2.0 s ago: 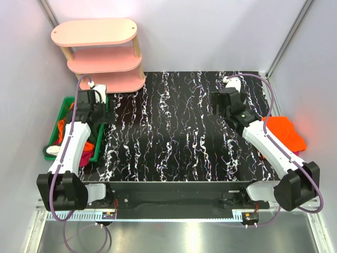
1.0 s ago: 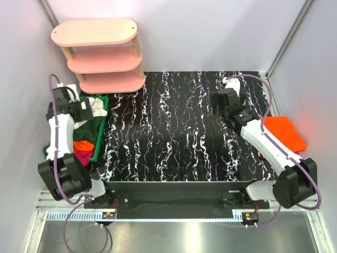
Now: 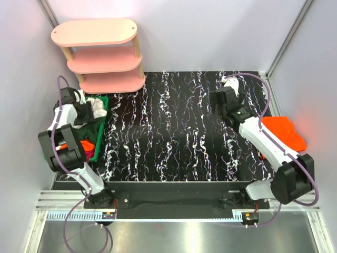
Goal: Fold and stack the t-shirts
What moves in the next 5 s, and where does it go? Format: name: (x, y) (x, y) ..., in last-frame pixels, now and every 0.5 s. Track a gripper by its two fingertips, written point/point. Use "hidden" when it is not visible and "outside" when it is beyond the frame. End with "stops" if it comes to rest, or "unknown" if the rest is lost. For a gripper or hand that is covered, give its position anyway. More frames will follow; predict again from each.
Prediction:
white t-shirt with green sleeves: (84, 124) (89, 110) (95, 96) (130, 103) (166, 117) (165, 122) (165, 122) (165, 122) (165, 122) (159, 118) (150, 114)
robot's left gripper: (85, 125)/(94, 123) (89, 118)/(89, 118) (92, 74)/(92, 74) (133, 76)/(133, 76) (156, 93)/(156, 93) (149, 97)/(164, 107) (143, 125)/(156, 134) (143, 130)/(155, 139) (150, 136)/(150, 136) (131, 102)/(131, 102) (116, 93)/(116, 93)
robot's right gripper: (216, 107)/(235, 107) (215, 109)/(234, 109) (215, 108)/(234, 108) (219, 104)/(239, 104) (222, 108)/(242, 109) (223, 112)/(243, 113) (222, 116)/(242, 116) (221, 117)/(241, 118) (221, 118)/(240, 119) (217, 118)/(236, 119) (198, 122)/(215, 121)

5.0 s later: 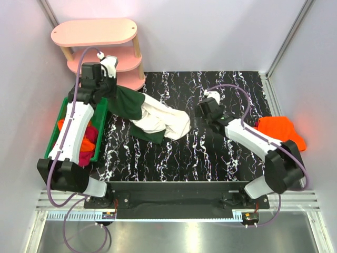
white t-shirt with green sleeves: (150, 114) (146, 113) (150, 111) (157, 108) (165, 105) (165, 97) (166, 88) (168, 104) (169, 116) (169, 122) (178, 121)
robot's left gripper: (116, 93)/(116, 93) (115, 93)/(115, 93) (115, 93)/(115, 93) (114, 95)/(114, 95) (105, 92)/(105, 92) (91, 78)/(91, 78) (89, 56)/(89, 56) (94, 87)/(94, 87) (104, 117)/(104, 117) (109, 115)/(109, 115) (107, 96)/(116, 96)
robot's right gripper: (198, 122)/(215, 121) (180, 126)/(195, 124) (178, 130)/(190, 128) (186, 129)/(186, 129) (230, 99)/(230, 99) (245, 77)/(245, 77) (250, 59)/(250, 59) (250, 86)/(250, 86) (245, 114)/(245, 114) (240, 115)/(240, 115) (235, 99)/(235, 99)

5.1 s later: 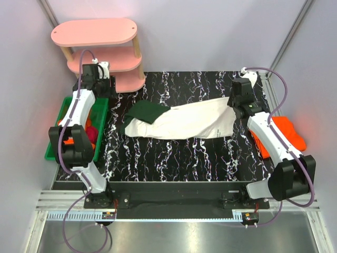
white t-shirt with green sleeves: (180, 120) (180, 121) (180, 121) (180, 121) (180, 121) (180, 121) (176, 114) (169, 100) (170, 93) (173, 101) (171, 97)
robot's left gripper: (105, 96)/(116, 96) (119, 109)/(127, 110) (128, 115)/(135, 116) (130, 114)/(134, 114) (128, 115)/(135, 116) (130, 114)/(130, 114) (116, 83)/(116, 83) (101, 69)/(101, 69) (70, 55)/(70, 55) (53, 64)/(53, 64) (73, 58)/(73, 58)
robot's right gripper: (235, 98)/(235, 98) (233, 98)/(233, 98) (233, 99)/(233, 99) (233, 99)/(233, 99) (233, 100)/(233, 100) (233, 100)/(233, 100) (236, 95)/(236, 95) (242, 85)/(242, 85) (266, 62)/(266, 62) (277, 58)/(277, 58) (257, 53)/(257, 53)

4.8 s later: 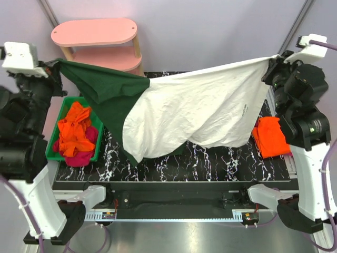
white t-shirt with green sleeves: (171, 109) (171, 81) (172, 54) (176, 90) (174, 112) (172, 122) (171, 104) (161, 53) (166, 66) (173, 98) (177, 110)
robot's left gripper: (59, 69)/(59, 69) (88, 35)/(88, 35) (72, 15)/(72, 15) (85, 71)/(85, 71) (51, 78)/(51, 78) (29, 82)/(29, 82) (76, 44)/(76, 44) outside (93, 48)/(93, 48) (105, 107)/(105, 107) (111, 128)/(111, 128)
robot's right gripper: (272, 58)/(272, 58) (239, 41)/(239, 41) (258, 13)/(258, 13) (258, 66)/(258, 66) (306, 60)/(306, 60) (302, 52)/(302, 52) (259, 32)/(259, 32) outside (236, 54)/(236, 54) (242, 96)/(242, 96) (237, 125)/(237, 125)

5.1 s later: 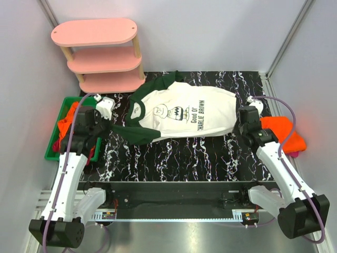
white t-shirt with green sleeves: (177, 111) (179, 115) (179, 117) (179, 120) (178, 120) (177, 121) (178, 122) (178, 121) (178, 120) (178, 119) (179, 117)
robot's left gripper: (111, 130)/(111, 130) (117, 141)/(117, 141) (120, 149)/(120, 149) (121, 154)/(121, 154) (118, 152)/(118, 152) (111, 153)/(111, 153) (107, 159)/(107, 159) (111, 152)/(111, 152) (115, 138)/(115, 138) (115, 129)/(115, 129) (116, 120)/(116, 120)
robot's right gripper: (237, 127)/(237, 127) (237, 138)/(237, 138) (236, 148)/(236, 148) (234, 157)/(234, 157) (234, 158)/(234, 158) (234, 158)/(234, 158) (235, 161)/(235, 161) (233, 156)/(233, 156) (234, 149)/(234, 149) (240, 143)/(240, 143) (239, 138)/(239, 138)

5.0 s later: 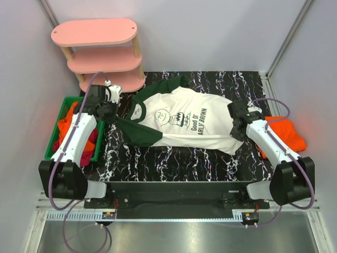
white t-shirt with green sleeves: (179, 117) (179, 116) (179, 116) (180, 115) (180, 115) (180, 115) (180, 115) (179, 118) (179, 122) (181, 131) (183, 135)
robot's left gripper: (116, 121)/(116, 121) (118, 109)/(118, 109) (126, 105)/(126, 105) (122, 101)/(132, 104) (120, 97)/(134, 101) (135, 123)/(144, 127) (138, 133)/(146, 136) (133, 140)/(140, 143) (129, 148)/(137, 152) (126, 156)/(133, 160) (130, 141)/(138, 146)
robot's right gripper: (239, 139)/(239, 139) (234, 129)/(234, 129) (234, 131)/(234, 131) (229, 129)/(239, 133) (223, 123)/(232, 127) (212, 133)/(215, 133) (208, 133)/(211, 133) (207, 135)/(210, 136) (207, 141)/(210, 141) (209, 152)/(213, 153) (212, 154)/(216, 156)

